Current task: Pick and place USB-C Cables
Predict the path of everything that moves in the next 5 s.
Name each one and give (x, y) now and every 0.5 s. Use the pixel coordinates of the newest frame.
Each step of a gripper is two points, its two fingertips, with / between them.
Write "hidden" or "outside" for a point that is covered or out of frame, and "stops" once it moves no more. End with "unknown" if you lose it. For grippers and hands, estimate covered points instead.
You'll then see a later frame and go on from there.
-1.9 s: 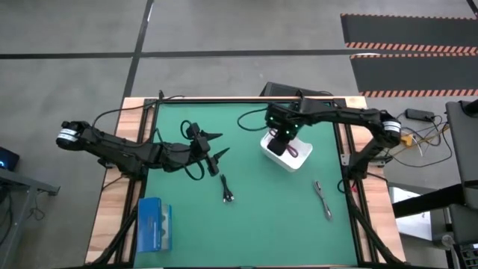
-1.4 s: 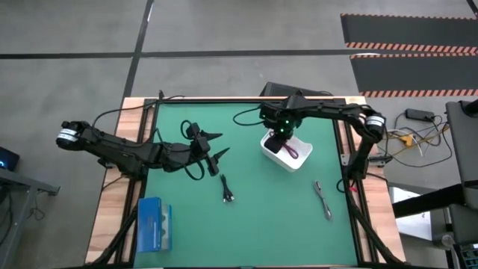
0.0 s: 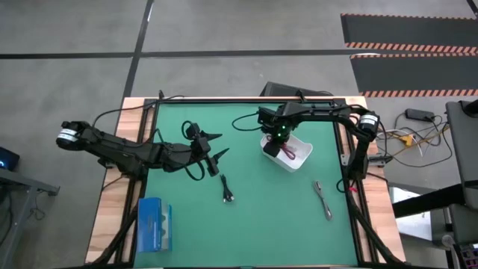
robot's right gripper: (276, 146)/(276, 146) (275, 147)/(277, 145) (276, 146)/(278, 143) (278, 146)/(280, 144) (282, 167)/(284, 165) (297, 189)/(303, 184) (309, 192)/(315, 187) (315, 198)/(322, 193) (317, 199)/(323, 194) (316, 200)/(322, 195) (316, 199)/(319, 197)

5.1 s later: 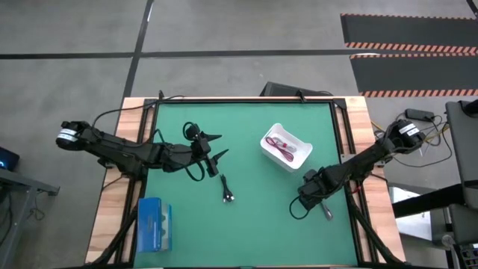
gray coiled cable: (322, 200) (320, 201) (314, 204) (305, 208) (298, 203) (293, 189) (292, 176) (292, 163) (291, 154) (290, 149) (291, 144)
robot's right gripper: (316, 199)/(319, 197) (316, 199)/(316, 198) (309, 202)/(310, 202) (299, 207)/(299, 206) (291, 201)/(292, 201) (286, 185)/(287, 184) (288, 169)/(288, 168) (287, 158)/(287, 158) (287, 151)/(287, 151) (285, 146)/(285, 145) (288, 142)/(289, 141)

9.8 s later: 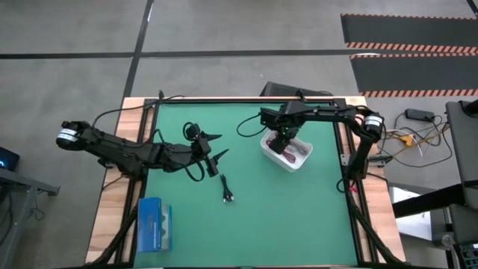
black coiled cable: (226, 188) (226, 188) (226, 188) (226, 188) (226, 188) (226, 188) hidden hidden hidden hidden (262, 187)
robot's left gripper: (223, 136)/(229, 148) (223, 136)/(229, 148) (223, 136)/(229, 148) (226, 143)/(233, 152) (225, 167)/(233, 173) (220, 178)/(229, 184) (223, 184)/(233, 190) (225, 185)/(234, 191) (227, 186)/(231, 189) (231, 185)/(232, 186) (251, 181)/(252, 182)
robot's right gripper: (285, 141)/(287, 138) (279, 146)/(281, 143) (274, 156)/(275, 153) (276, 164)/(277, 161) (277, 162)/(278, 160) (278, 163)/(279, 161) (278, 164)/(279, 161) (278, 164)/(279, 161) (278, 164)/(279, 161) (278, 165)/(279, 162) (273, 173)/(274, 170)

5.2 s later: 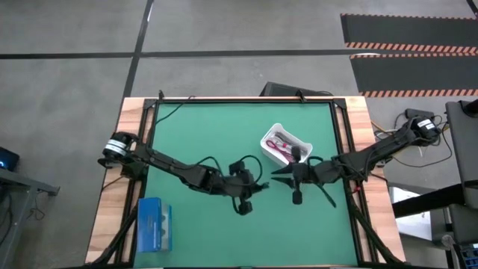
black coiled cable: (262, 187) (266, 192) (261, 188) (257, 183) (254, 177) (253, 175) (252, 174) (252, 174) (251, 174) (255, 169) (264, 154)
robot's left gripper: (261, 188)/(262, 189) (268, 196)/(268, 197) (261, 188)/(261, 190) (258, 183)/(258, 184) (258, 173)/(258, 175) (257, 172)/(258, 174) (257, 172)/(258, 174) (257, 171)/(257, 176) (255, 168)/(257, 180) (246, 165)/(247, 177) (239, 158)/(242, 170)
robot's right gripper: (272, 177)/(272, 174) (272, 184)/(272, 180) (273, 184)/(272, 181) (264, 188)/(264, 181) (253, 187)/(253, 174) (250, 180)/(251, 167) (249, 175)/(250, 171) (249, 175)/(250, 172) (249, 174)/(250, 173) (254, 170)/(254, 169) (265, 157)/(266, 156)

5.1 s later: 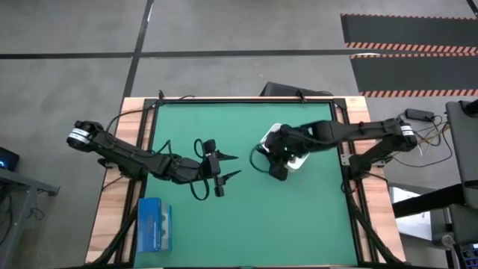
black coiled cable: (266, 151) (285, 147) (288, 144) (288, 143) (288, 142) (288, 142) (287, 145) (285, 146) stops
robot's left gripper: (239, 158)/(241, 169) (239, 157)/(241, 169) (238, 158)/(241, 169) (238, 158)/(241, 170) (238, 158)/(241, 170) (238, 158)/(241, 170) (238, 158)/(241, 170) (238, 158)/(241, 170) (238, 158)/(241, 170) (220, 166)/(221, 178) (195, 161)/(195, 163)
robot's right gripper: (267, 157)/(268, 156) (283, 150)/(284, 150) (286, 144)/(287, 144) (287, 146)/(288, 145) (288, 142)/(289, 141) (288, 142)/(288, 142) (287, 147)/(288, 146) (286, 148)/(287, 147) (282, 147)/(285, 143) (274, 146)/(275, 142) (284, 148)/(284, 148)

